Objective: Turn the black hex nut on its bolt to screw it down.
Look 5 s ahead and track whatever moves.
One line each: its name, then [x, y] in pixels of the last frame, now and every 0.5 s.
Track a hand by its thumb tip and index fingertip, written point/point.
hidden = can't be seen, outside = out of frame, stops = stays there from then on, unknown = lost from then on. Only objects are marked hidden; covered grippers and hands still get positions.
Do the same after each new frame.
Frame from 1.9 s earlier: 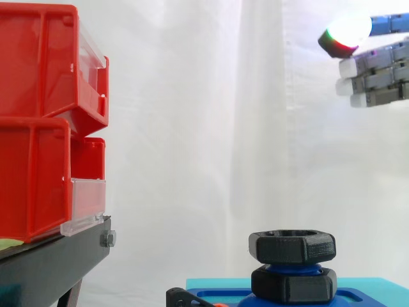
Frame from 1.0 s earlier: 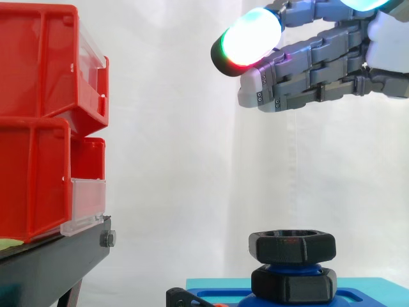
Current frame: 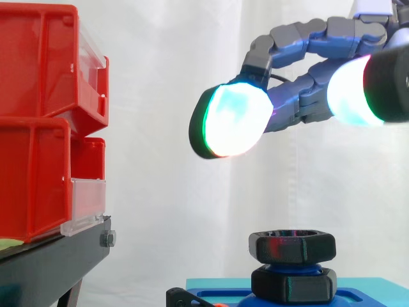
robot hand with glowing fingertips: [332, 96]/[226, 150] [332, 152]/[230, 197] [321, 201]/[224, 241] [323, 225]/[227, 260] [326, 248]/[230, 278] [317, 238]/[224, 269] [317, 227]/[226, 258] [321, 217]/[232, 255] [322, 197]/[235, 249] [323, 177]/[238, 243] [324, 165]/[239, 230]

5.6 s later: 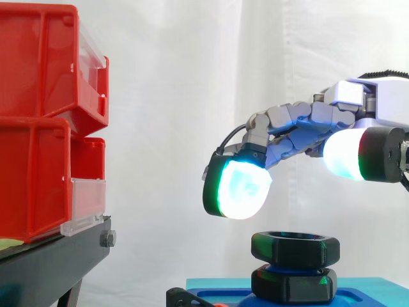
robot hand with glowing fingertips: [327, 152]/[240, 214] [323, 139]/[222, 210] [324, 181]/[217, 256] [333, 204]/[232, 277] [334, 207]/[234, 273] [332, 204]/[234, 263] [332, 201]/[236, 253] [333, 189]/[242, 237] [329, 149]/[236, 200] [327, 127]/[223, 186] [332, 155]/[227, 220]

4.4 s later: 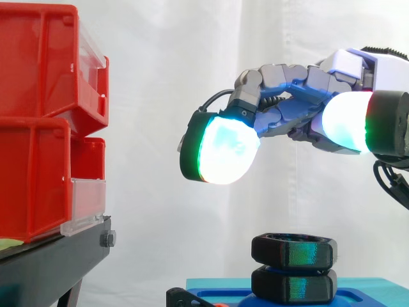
robot hand with glowing fingertips: [326, 122]/[222, 179] [331, 150]/[226, 213] [336, 178]/[230, 247] [338, 196]/[231, 267] [336, 200]/[227, 265] [336, 201]/[229, 263] [337, 201]/[236, 261] [337, 199]/[237, 249] [338, 207]/[246, 251] [332, 168]/[231, 223] [325, 130]/[216, 194]

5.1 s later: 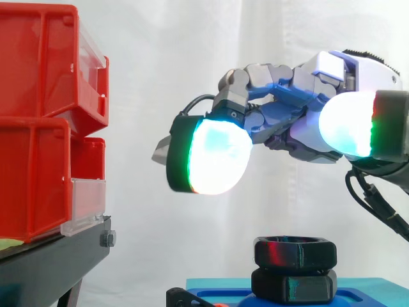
robot hand with glowing fingertips: [324, 122]/[213, 188] [341, 191]/[220, 261] [338, 214]/[224, 275] [336, 220]/[226, 274] [333, 227]/[228, 273] [331, 233]/[230, 272] [332, 230]/[234, 265] [333, 227]/[239, 258] [337, 218]/[245, 248] [341, 182]/[238, 214] [349, 195]/[221, 224]

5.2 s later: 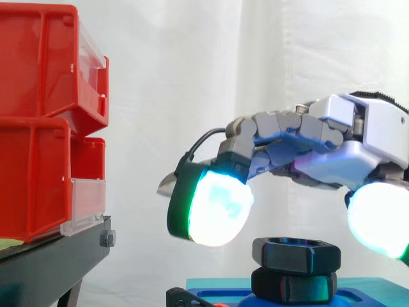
robot hand with glowing fingertips: [353, 214]/[212, 240] [357, 239]/[217, 259] [359, 256]/[228, 274] [372, 267]/[240, 287] [375, 267]/[243, 283] [368, 266]/[240, 275] [355, 269]/[238, 274] [341, 272]/[235, 272] [337, 271]/[230, 269] [338, 235]/[220, 234] [358, 171]/[231, 176]

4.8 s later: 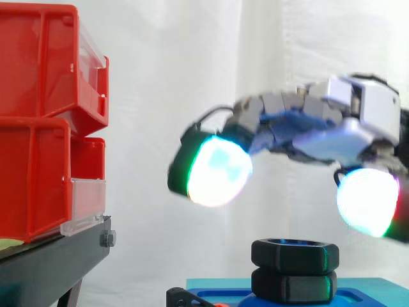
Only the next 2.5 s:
robot hand with glowing fingertips: [342, 200]/[211, 201] [383, 128]/[260, 138] [408, 84]/[349, 78] [408, 70]/[407, 42] outside outside

